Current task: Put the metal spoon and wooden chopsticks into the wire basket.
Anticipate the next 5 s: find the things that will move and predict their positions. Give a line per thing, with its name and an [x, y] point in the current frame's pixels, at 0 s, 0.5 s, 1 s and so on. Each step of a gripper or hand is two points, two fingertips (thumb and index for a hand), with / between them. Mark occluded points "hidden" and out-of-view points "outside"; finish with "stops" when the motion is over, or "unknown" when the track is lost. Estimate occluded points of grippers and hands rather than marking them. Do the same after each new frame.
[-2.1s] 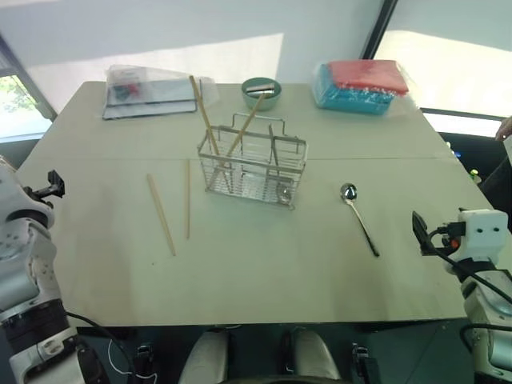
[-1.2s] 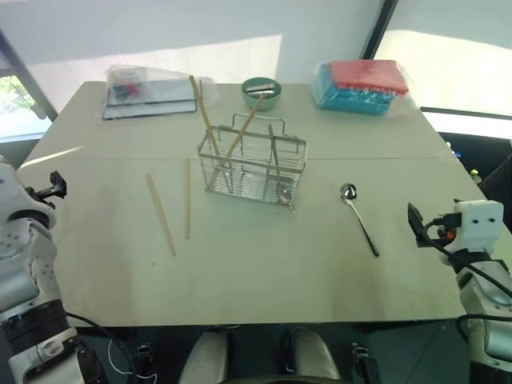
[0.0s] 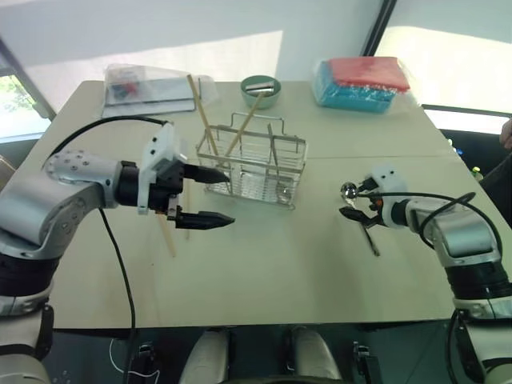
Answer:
metal spoon: [359, 218] [358, 207] [350, 144] [311, 65] [301, 95] [290, 126] [283, 152] [282, 159] [288, 160] [289, 160] [292, 161]
wooden chopstick: [161, 214] [159, 215] [157, 216] [157, 216] [157, 216] [157, 216] [157, 216] [157, 216] [160, 215] [162, 214] [146, 174]
left gripper: [230, 179]/[235, 220] [228, 172]/[233, 212] [226, 162]/[234, 201] [221, 148]/[233, 186] [219, 142]/[231, 179] [216, 136]/[230, 173] [189, 121]/[200, 144] [144, 96]/[150, 99] [136, 160]/[148, 167] [149, 176]/[163, 180] [133, 137]/[145, 140]
right gripper: [339, 210]/[354, 190] [348, 199]/[352, 190] [348, 139]/[351, 136] [312, 56]/[317, 54] [302, 86]/[306, 83] [292, 116]/[296, 113] [300, 145]/[307, 130] [322, 167]/[335, 137] [306, 200]/[314, 168] [301, 212]/[309, 180] [303, 212]/[313, 181]
human hand: [508, 147]/[502, 144] outside outside [504, 147]/[496, 143] [500, 144]/[492, 140] [497, 141]/[488, 136] outside outside [501, 142]/[492, 138] [506, 150]/[498, 143] outside

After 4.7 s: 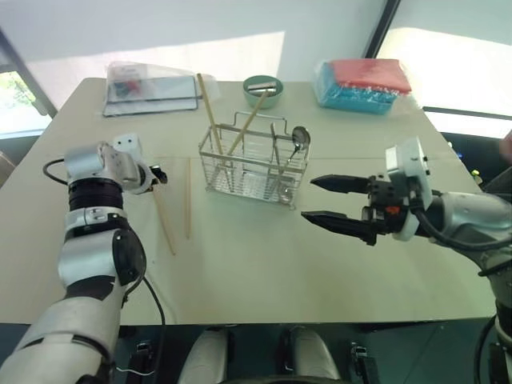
metal spoon: [289, 160] [294, 161] [298, 162] [297, 161] [295, 161] [295, 161] [291, 160] [293, 160] [296, 161] [300, 162] [301, 162]
wooden chopstick: [162, 214] [135, 147] [122, 56] [184, 94] [246, 132] [246, 132] [241, 132] [242, 132] [246, 132] [250, 132] [252, 133]
wooden chopstick: [189, 198] [192, 197] [197, 196] [195, 196] [194, 197] [194, 197] [190, 198] [192, 197] [191, 196] [144, 89] [153, 24]
left gripper: [150, 178]/[166, 180] [122, 109]/[131, 113] [94, 0]/[100, 4] [166, 26]/[182, 32] [238, 51]/[263, 60] [179, 59]/[203, 66] [163, 120]/[181, 123] [181, 163]/[200, 166] [187, 170]/[196, 171] [132, 68]/[137, 68] outside
right gripper: [301, 213]/[310, 182] [305, 212]/[315, 181] [308, 214]/[318, 184] [306, 214]/[319, 184] [305, 213]/[320, 185] [302, 206]/[317, 179] [298, 215]/[310, 185] stops

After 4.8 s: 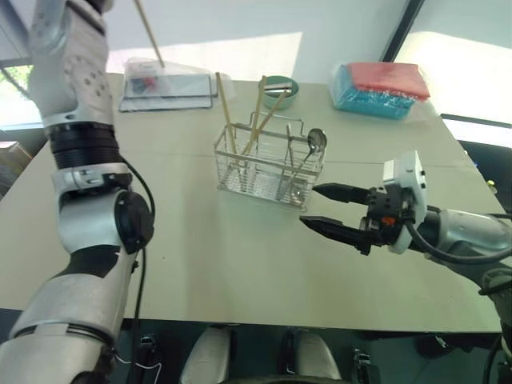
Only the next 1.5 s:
wooden chopstick: [137, 2] [178, 56] [219, 109] [244, 141]
right gripper: [299, 218]/[312, 188] [300, 214]/[314, 186] [302, 210]/[317, 183] [303, 206]/[319, 180]

